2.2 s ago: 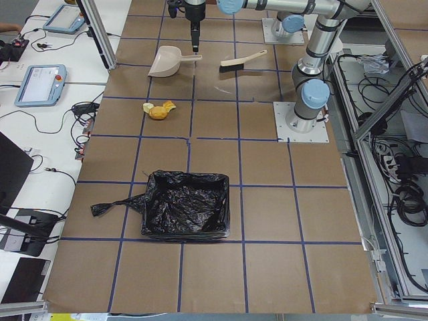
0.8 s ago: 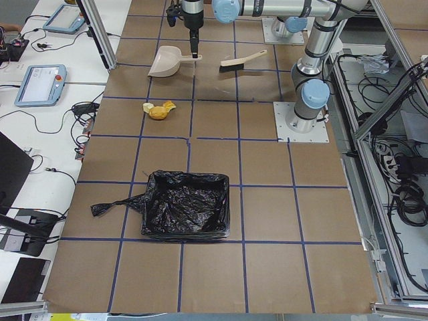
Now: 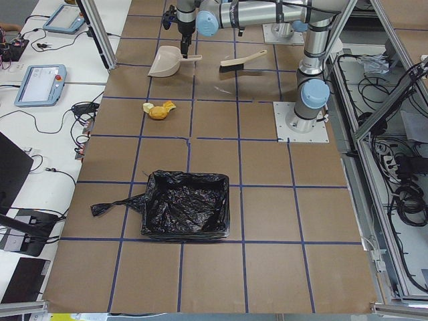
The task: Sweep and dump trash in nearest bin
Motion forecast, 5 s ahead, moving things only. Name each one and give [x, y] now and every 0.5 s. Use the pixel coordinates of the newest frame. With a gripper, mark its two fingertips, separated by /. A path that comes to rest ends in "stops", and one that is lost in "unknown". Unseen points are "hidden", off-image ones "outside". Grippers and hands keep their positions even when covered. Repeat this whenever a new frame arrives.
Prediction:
beige dustpan: [169, 61] [169, 61] [169, 61] [169, 61] [169, 61] [169, 61] [169, 61] [165, 58] [161, 56] [157, 56] [153, 60]
hand brush with black bristles: [239, 62] [239, 62] [239, 62] [239, 62] [239, 62] [239, 62] [239, 62] [239, 62] [239, 62] [236, 60] [229, 55]
robot's left gripper: [186, 59]/[189, 46] [185, 57]/[190, 46] [188, 59]/[193, 48] [192, 61]/[197, 50] [193, 64]/[197, 54] [194, 67]/[198, 57] [194, 67]/[197, 58] [193, 63]/[195, 59] [190, 61]/[192, 57] [181, 58]/[183, 54] [178, 65]/[182, 61]
robot's right gripper: [239, 37]/[239, 30] [247, 48]/[245, 40] [249, 52]/[247, 44] [251, 57]/[248, 49] [253, 63]/[250, 54] [255, 64]/[252, 55] [252, 64]/[249, 56] [252, 63]/[249, 55] [252, 64]/[249, 56] [250, 62]/[249, 60] [245, 60]/[244, 58]

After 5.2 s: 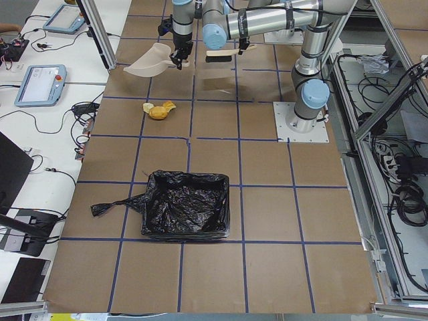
beige dustpan: [152, 62] [161, 84] [169, 105] [169, 119] [168, 133] [167, 137] [166, 133] [165, 130] stops
hand brush with black bristles: [226, 54] [204, 58] [183, 63] [175, 71] [167, 79] [166, 88] [170, 98] [173, 108] [179, 112] [171, 105] [164, 99]
orange-brown potato-shaped lump: [158, 113] [158, 113] [158, 113] [158, 113] [158, 113] [158, 115] [158, 118] [159, 121] stops
pale yellow food chunk: [148, 107] [148, 107] [148, 107] [148, 107] [148, 107] [148, 110] [147, 114] stops
robot's left gripper: [180, 70]/[183, 66] [186, 90]/[191, 86] [193, 120]/[199, 117] [193, 153]/[200, 150] [180, 157]/[187, 155] [174, 156]/[181, 154] [171, 152]/[178, 150] [170, 150]/[177, 148] stops
robot's right gripper: [239, 56]/[238, 54] [223, 54]/[223, 52] [197, 64]/[197, 61] [184, 74]/[184, 71] [177, 82]/[178, 79] [177, 89]/[177, 86] [180, 100]/[180, 97] [187, 108]/[187, 105] [193, 110]/[193, 107] [196, 101]/[195, 98] [176, 86]/[176, 82]

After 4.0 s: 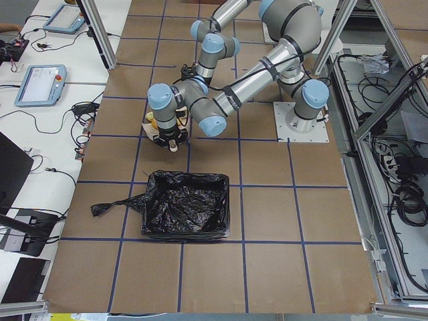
beige dustpan: [165, 130] [163, 130] [162, 130] [161, 130] [161, 130] [161, 130] [161, 130] [161, 130] [159, 128] [153, 124] [152, 127]
hand brush with black bristles: [179, 112] [172, 106] [164, 99] [157, 92] [161, 99] [165, 105] [178, 111] [176, 105] [164, 81] [179, 62] [194, 50]
pale yellow food chunk: [150, 116] [150, 116] [149, 116] [149, 116] [149, 116] [149, 117] [152, 122] [154, 124] [152, 122] [147, 115] [145, 119]
robot's right gripper: [193, 110]/[193, 107] [196, 102]/[195, 98] [176, 86]/[176, 82] [170, 92]/[170, 89] [173, 97]/[173, 94] [178, 104]/[177, 101] [189, 111]/[187, 107] [191, 106]/[188, 102] [168, 75]/[166, 72] [181, 56]/[181, 52] [209, 47]/[209, 44]

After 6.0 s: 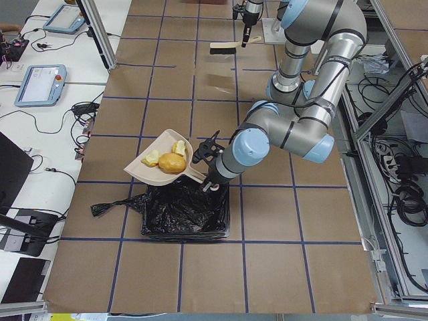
beige dustpan: [165, 160] [180, 183] [195, 206] [196, 213] [194, 216] [189, 216] [182, 212] [177, 200] [174, 174] [171, 149] [165, 122]
hand brush with black bristles: [231, 46] [234, 52] [238, 58] [238, 60] [238, 61] [238, 61] [238, 61] [238, 61] hidden hidden hidden
orange-brown potato-shaped lump: [173, 162] [188, 185] [204, 207] [205, 211] [203, 211] [197, 209] [184, 203] [177, 203] [178, 209] [178, 214] [178, 214]
pale yellow food chunk: [151, 159] [166, 182] [182, 205] [184, 210] [183, 211] [183, 208] [187, 196] [190, 189] stops
small bread piece with crust: [179, 148] [193, 169] [208, 191] [211, 196] [210, 197] [204, 197] [188, 196] [178, 195] stops
robot's left gripper: [202, 188]/[207, 181] [230, 211]/[234, 204] [241, 229]/[245, 222] [241, 239]/[245, 231] [233, 238]/[239, 231] [219, 231]/[227, 226] [204, 226]/[213, 222] [202, 228]/[211, 225] [206, 211]/[216, 207] [195, 162]/[203, 159] [176, 119]/[182, 116]
robot's right gripper: [243, 48]/[243, 46] [248, 57]/[248, 54] [250, 59]/[250, 56] [250, 59]/[250, 56] [249, 61]/[249, 58] [249, 62]/[249, 59] [248, 62]/[247, 54] [240, 49]/[239, 39] [229, 19]/[231, 10] outside outside

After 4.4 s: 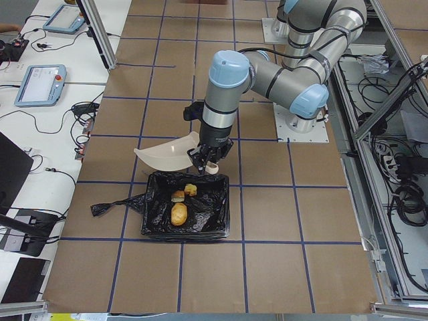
beige dustpan: [172, 154] [166, 128] [160, 101] [155, 75] [157, 68] [161, 65] [164, 61] [167, 60] stops
robot's left gripper: [201, 173]/[210, 169] [177, 127]/[185, 124] [174, 101]/[179, 97] [182, 81]/[185, 77] [184, 72]/[186, 68] [188, 65]/[189, 61] [190, 63]/[191, 59] [192, 63]/[194, 59] [193, 62]/[194, 57] [191, 63]/[192, 52] [197, 63]/[197, 51]

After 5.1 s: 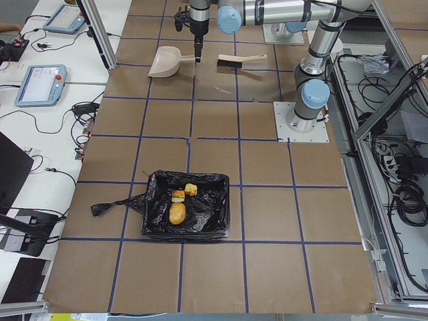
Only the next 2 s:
robot's left gripper: [198, 63]/[198, 50] [199, 53]/[201, 40] [201, 53]/[202, 40] [198, 53]/[199, 40] [198, 54]/[199, 41]

